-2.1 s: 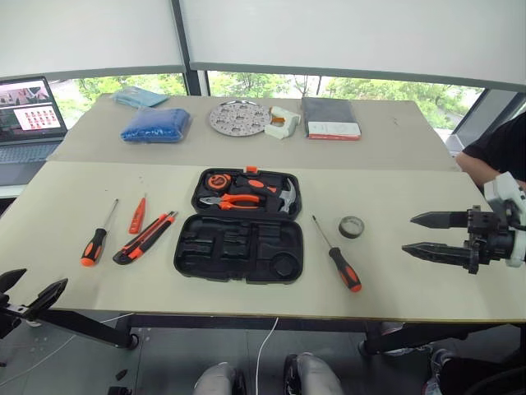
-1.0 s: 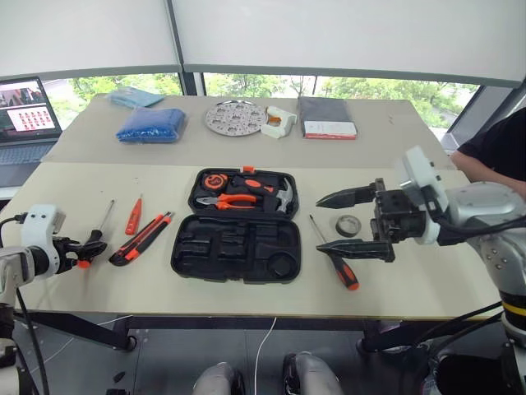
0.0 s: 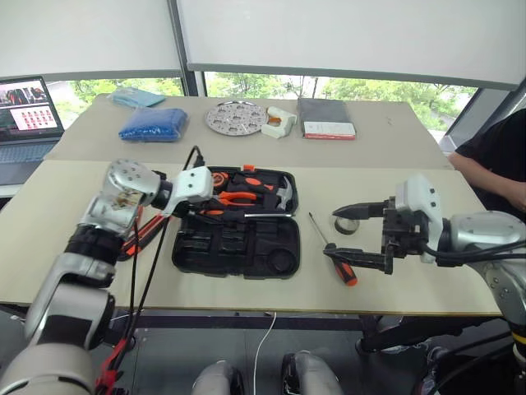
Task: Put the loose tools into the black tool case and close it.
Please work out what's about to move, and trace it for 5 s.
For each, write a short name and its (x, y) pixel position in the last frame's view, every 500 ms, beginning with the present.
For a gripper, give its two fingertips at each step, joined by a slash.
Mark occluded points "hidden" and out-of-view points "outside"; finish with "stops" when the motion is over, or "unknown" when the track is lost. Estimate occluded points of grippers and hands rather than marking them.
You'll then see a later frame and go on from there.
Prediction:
black and orange screwdriver: (234, 215) (224, 219) stops
black and orange screwdriver: (339, 259) (339, 259) (339, 259) (339, 259) (339, 259) (339, 259) (339, 259) (338, 254) (321, 230) (275, 224) (259, 237)
left gripper: (224, 209)/(222, 219) (216, 216)/(213, 225) (220, 218)/(217, 226) (226, 217)/(222, 225) (231, 216)/(228, 223) (234, 203)/(233, 212) (239, 192)/(237, 207) (246, 192)/(238, 225) (228, 207)/(227, 241) (206, 212)/(209, 247) (205, 210)/(209, 244)
right gripper: (332, 213)/(322, 251) (339, 216)/(325, 253) (337, 214)/(324, 252) (337, 214)/(323, 251) (337, 213)/(322, 250) (345, 218)/(329, 252) (354, 228)/(334, 255) (360, 248)/(333, 259) (336, 234)/(321, 241) (285, 221)/(281, 233) (270, 230)/(267, 243)

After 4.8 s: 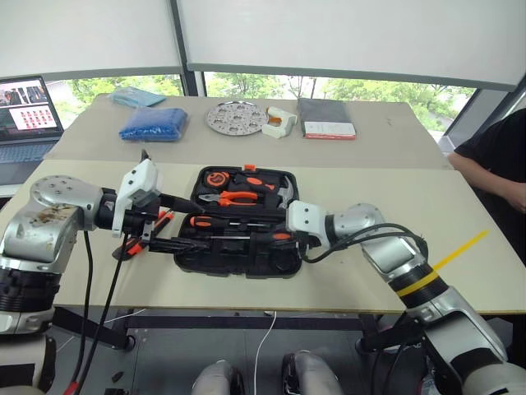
orange voltage tester pen: hidden hidden hidden hidden (139, 214) (139, 214) (139, 214) (149, 196) (160, 179) (201, 225) (219, 235)
left gripper: (205, 211)/(209, 245) (206, 208)/(209, 243) (206, 206)/(209, 241) (206, 204)/(210, 239) (167, 206)/(182, 235) (53, 246)/(91, 252) (136, 201)/(144, 205) (149, 186)/(156, 191) (162, 172)/(168, 177) (205, 219)/(203, 228) (225, 231)/(220, 240)
right gripper: (272, 230)/(270, 244) (266, 230)/(263, 241) (260, 230)/(257, 238) (253, 229)/(251, 235) (256, 203)/(253, 217) (275, 201)/(266, 237) (275, 212)/(270, 255) (290, 217)/(283, 258) (305, 222)/(295, 260) (309, 230)/(296, 268) (312, 230)/(296, 268)

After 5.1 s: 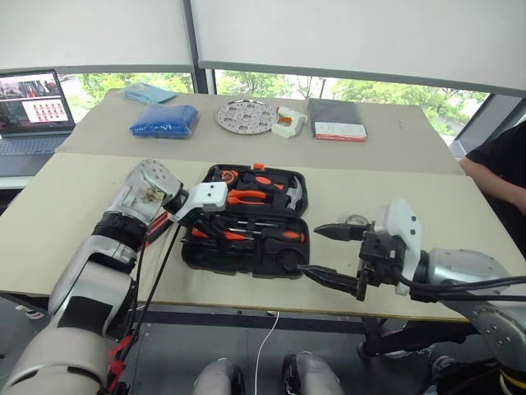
orange and black utility knife: (145, 236) (145, 236) (145, 236) (145, 236) (145, 236) (145, 236) (145, 236) (145, 233) (189, 211) (230, 248) (232, 256)
left gripper: (227, 230)/(222, 239) (224, 207)/(221, 236) (226, 220)/(225, 225) (225, 230)/(223, 235) (208, 231)/(210, 239) (133, 228)/(154, 246) (126, 224)/(145, 248) (141, 226)/(154, 239) (184, 204)/(187, 222) (226, 239)/(222, 258) (228, 246)/(222, 270)
right gripper: (313, 230)/(297, 267) (314, 230)/(297, 266) (313, 230)/(296, 265) (310, 232)/(294, 267) (305, 231)/(290, 266) (288, 215)/(279, 252) (274, 220)/(267, 258) (278, 222)/(269, 262) (299, 236)/(288, 276) (305, 246)/(293, 286) (307, 245)/(295, 285)

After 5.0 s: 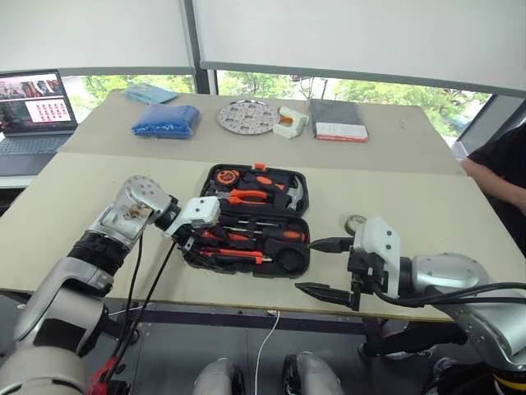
roll of black tape: (352, 225) (352, 225) (352, 225) (352, 225) (352, 225) (352, 225) (352, 225) (352, 225) (349, 227) (337, 235) (313, 248)
left gripper: (228, 246)/(222, 270) (232, 241)/(229, 246) (229, 246)/(226, 250) (226, 250)/(223, 254) (225, 247)/(222, 252) (224, 241)/(221, 246) (224, 235)/(221, 240) (227, 188)/(234, 224) (233, 211)/(237, 251) (234, 221)/(234, 260) (234, 226)/(234, 266)
right gripper: (307, 245)/(295, 285) (306, 245)/(294, 284) (307, 244)/(295, 282) (308, 243)/(296, 281) (313, 243)/(300, 279) (317, 242)/(304, 278) (321, 242)/(307, 277) (364, 227)/(346, 253) (351, 224)/(335, 240) (333, 230)/(325, 243) (309, 241)/(300, 263)

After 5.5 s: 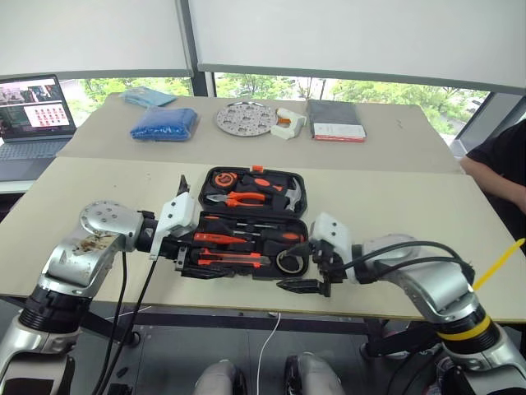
black and orange screwdriver: (224, 222) (229, 223) (234, 223) (250, 235) (252, 236) (248, 239) (251, 238) (248, 237) (244, 239) (244, 239) (249, 233)
black and orange screwdriver: (269, 235) (271, 235) (273, 235) (291, 244) (294, 248) (288, 249) (290, 249) (288, 248) (284, 249) (284, 249) (288, 243)
orange voltage tester pen: (223, 239) (225, 239) (227, 239) (245, 252) (246, 251) (242, 256) (244, 255) (242, 254) (238, 258) (238, 258) (242, 249)
orange and black utility knife: (234, 260) (236, 260) (238, 259) (261, 273) (261, 272) (256, 277) (258, 276) (256, 276) (252, 280) (252, 280) (255, 270)
roll of black tape: (290, 261) (293, 261) (296, 261) (321, 271) (324, 274) (316, 277) (317, 278) (316, 276) (313, 278) (313, 278) (314, 271)
black tool case: (249, 225) (251, 225) (253, 225) (271, 235) (275, 237) (270, 239) (271, 239) (270, 238) (265, 239) (265, 239) (270, 230)
left gripper: (233, 231)/(234, 272) (215, 229)/(215, 254) (193, 227)/(192, 233) (210, 241)/(208, 247) (210, 244)/(209, 249) (207, 246)/(205, 251) (210, 244)/(208, 249) (173, 202)/(189, 211) (224, 198)/(225, 203) (215, 197)/(215, 202) (217, 191)/(218, 196)
right gripper: (285, 253)/(276, 284) (303, 246)/(298, 264) (321, 244)/(320, 247) (339, 258)/(338, 262) (343, 272)/(342, 277) (336, 258)/(335, 261) (336, 268)/(335, 273) (355, 208)/(339, 225) (316, 202)/(315, 207) (316, 200)/(316, 205) (327, 200)/(325, 205)

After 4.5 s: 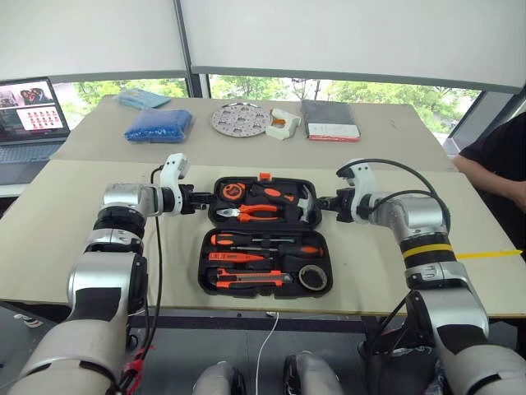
black and orange screwdriver: (244, 239) (249, 233) (255, 224) hidden hidden hidden hidden hidden hidden hidden hidden
black and orange screwdriver: (284, 249) (288, 243) (292, 236) hidden hidden hidden hidden hidden hidden hidden hidden
orange voltage tester pen: (238, 258) (242, 249) (247, 237) hidden hidden hidden hidden hidden hidden hidden hidden
orange and black utility knife: (252, 280) (255, 270) (258, 257) (251, 253) hidden hidden hidden hidden hidden hidden hidden
roll of black tape: (313, 278) (314, 271) (315, 263) (308, 261) hidden hidden hidden hidden hidden hidden hidden
black tool case: (265, 239) (270, 230) (276, 218) (267, 236) (285, 240) (290, 234) (293, 239) (292, 238) (293, 238) (289, 237) (287, 237)
left gripper: (215, 197)/(215, 202) (217, 191)/(218, 196) (219, 185)/(221, 189) (171, 188)/(189, 203) (207, 170)/(212, 178) (246, 196)/(245, 199) (247, 223)/(247, 227) (273, 236)/(271, 240) (275, 237)/(274, 241) (282, 234)/(280, 238) (279, 230)/(277, 234)
right gripper: (316, 200)/(316, 205) (327, 200)/(325, 205) (340, 200)/(337, 204) (368, 214)/(350, 229) (330, 291)/(329, 295) (329, 263)/(327, 266) (346, 254)/(345, 258) (328, 265)/(327, 268) (321, 265)/(320, 268) (326, 260)/(325, 263) (336, 257)/(336, 259)

